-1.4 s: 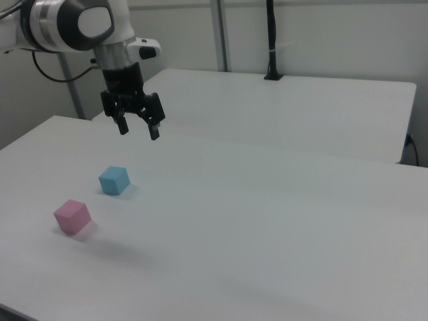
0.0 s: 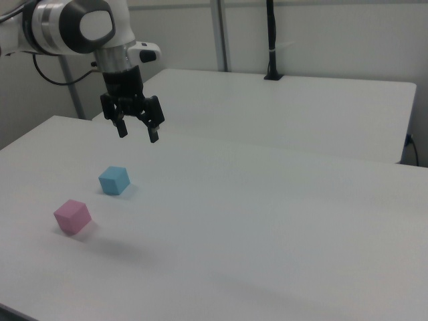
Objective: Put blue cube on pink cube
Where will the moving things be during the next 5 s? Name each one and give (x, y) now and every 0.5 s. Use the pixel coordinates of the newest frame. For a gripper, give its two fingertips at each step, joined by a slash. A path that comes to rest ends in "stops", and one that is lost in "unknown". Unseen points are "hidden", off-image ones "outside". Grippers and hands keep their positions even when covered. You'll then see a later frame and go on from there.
blue cube: (114, 181) (114, 181) (114, 181) (114, 181) (114, 181) (114, 181) (114, 181) (115, 176) (109, 154) (95, 143) (75, 151)
gripper: (155, 141)/(126, 137) (141, 141)/(113, 139) (112, 141)/(85, 137) (103, 148)/(79, 144) (109, 165)/(87, 161) (125, 176)/(103, 173) (125, 176)/(106, 174) (122, 176)/(110, 175) (116, 141)/(103, 140) (110, 139)/(98, 137) (80, 147)/(66, 145)

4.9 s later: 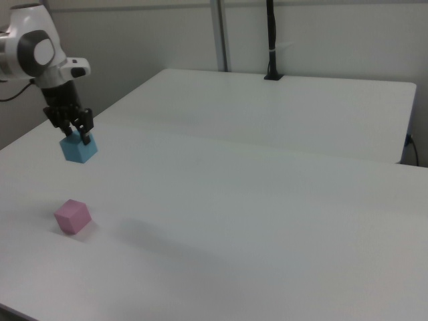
blue cube: (78, 146) (68, 162) (58, 177) (56, 188) (59, 196) (61, 200) stops
gripper: (88, 143)/(74, 141) (60, 158)/(45, 156) (61, 172)/(46, 170) (69, 189)/(55, 187) (72, 194)/(57, 193) (78, 200)/(53, 196) (78, 195)/(53, 191) (81, 191)/(56, 188) (80, 186)/(56, 182) (82, 174)/(57, 170) (96, 147)/(71, 143)

